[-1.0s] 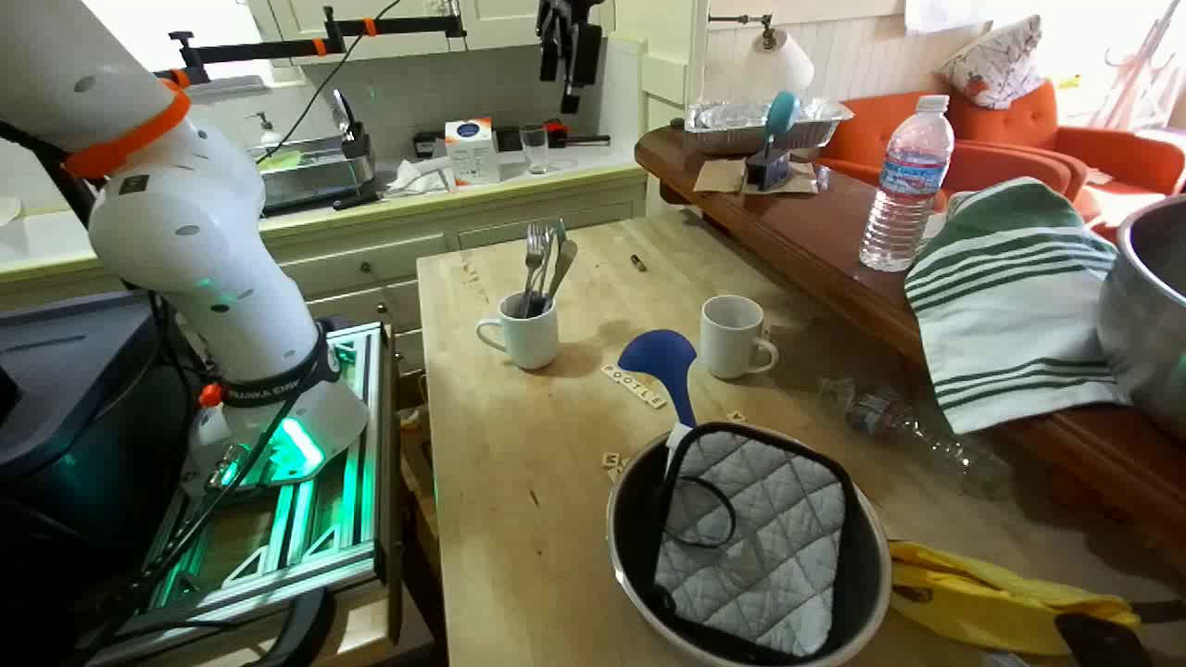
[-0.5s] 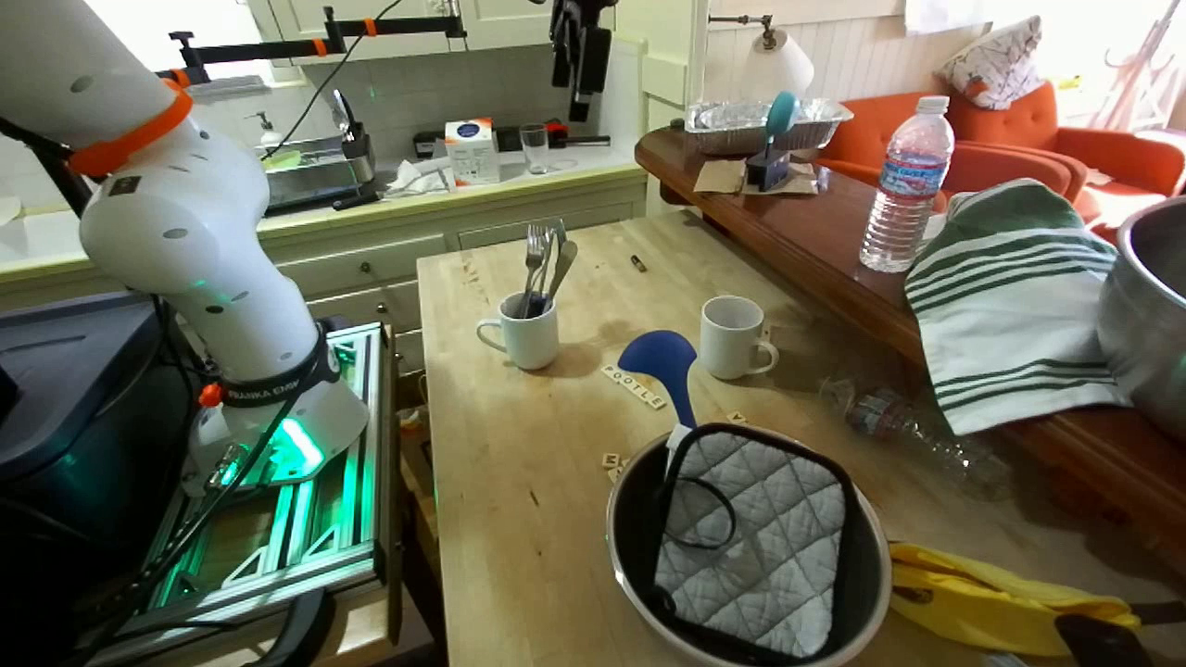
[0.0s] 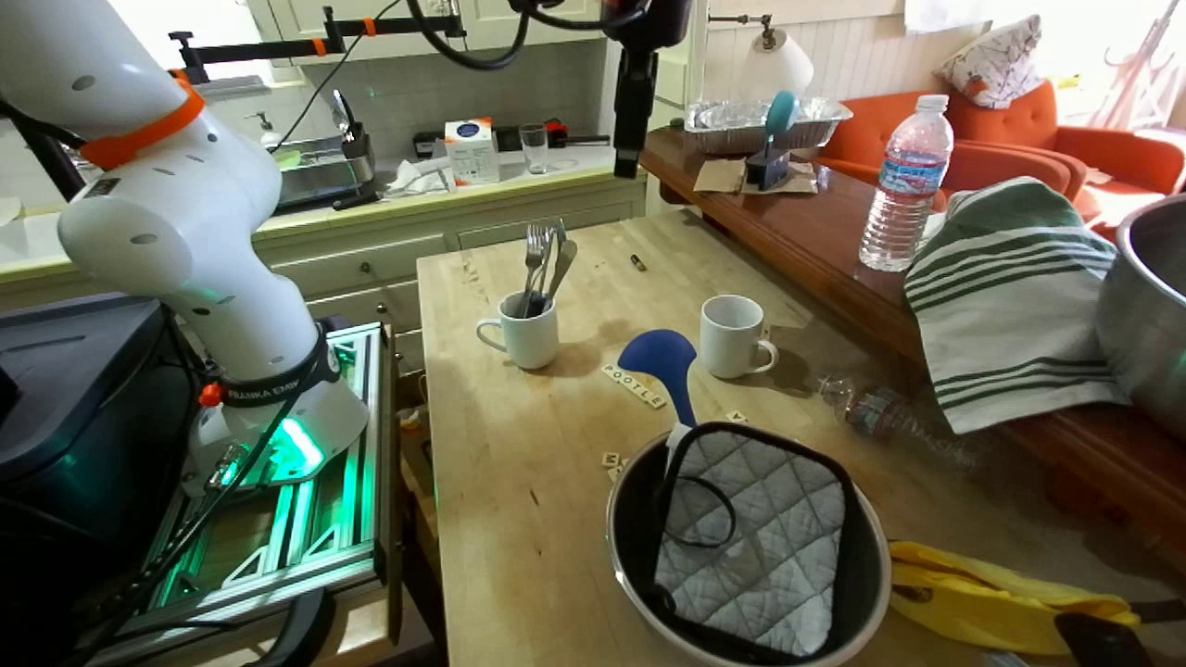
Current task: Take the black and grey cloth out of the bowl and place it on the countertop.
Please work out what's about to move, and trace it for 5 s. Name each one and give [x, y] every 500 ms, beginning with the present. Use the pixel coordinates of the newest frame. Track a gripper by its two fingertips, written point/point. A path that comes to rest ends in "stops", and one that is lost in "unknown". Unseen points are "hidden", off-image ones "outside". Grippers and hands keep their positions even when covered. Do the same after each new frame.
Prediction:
black and grey quilted pot holder: [751, 541] [751, 541] [751, 541] [751, 541] [751, 541] [751, 541] [751, 541] [769, 522] [799, 465] [836, 383] [872, 300]
gripper: [624, 178]/[629, 133] [717, 270]/[729, 220] [722, 299]/[733, 254] [752, 330]/[763, 279] [759, 408]/[768, 352] [744, 445]/[748, 405] [736, 460]/[737, 436] [736, 452]/[736, 447] [804, 379]/[804, 374] [847, 272]/[847, 268] [842, 222]/[840, 219]

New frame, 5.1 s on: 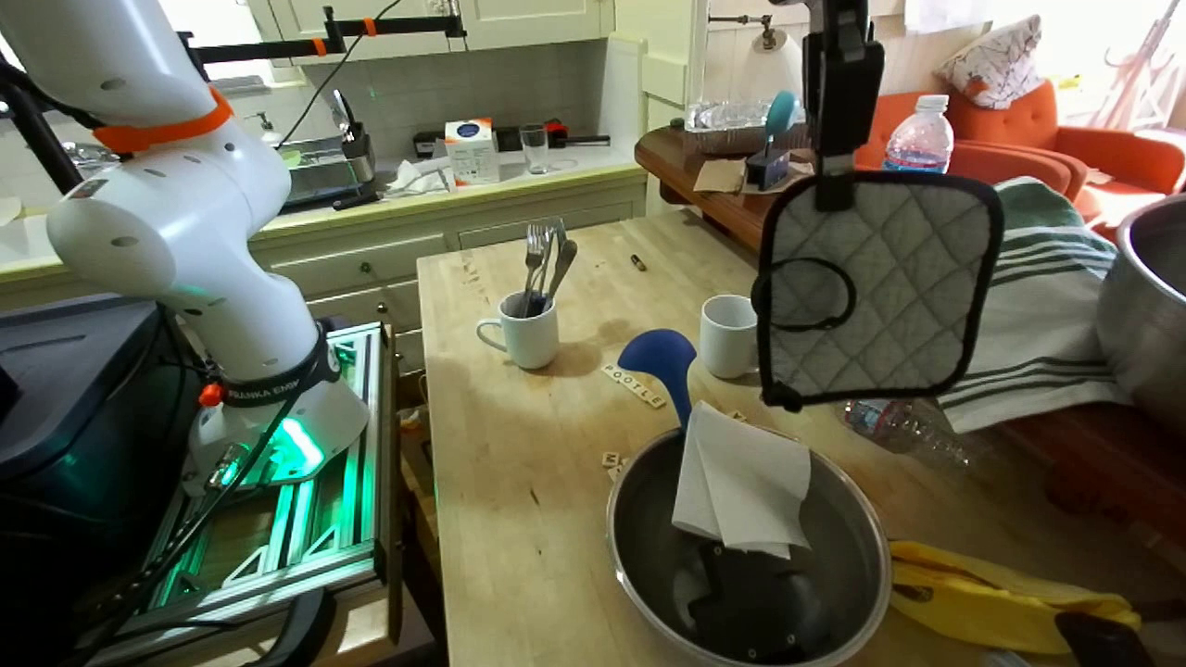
black and grey quilted pot holder: [877, 289] [829, 246] [782, 204] [757, 165] [778, 115] [822, 115] [834, 117] [836, 142] [836, 190] [825, 198] [825, 198]
gripper: [835, 212]/[833, 209] [768, 151]/[764, 151] [756, 150]/[753, 150] [742, 119]/[738, 121] [756, 75]/[752, 79] [799, 68]/[794, 73] [802, 72]/[797, 77] [812, 105]/[808, 110] [811, 144]/[791, 164] [795, 156]/[749, 185] [745, 177]/[697, 190]

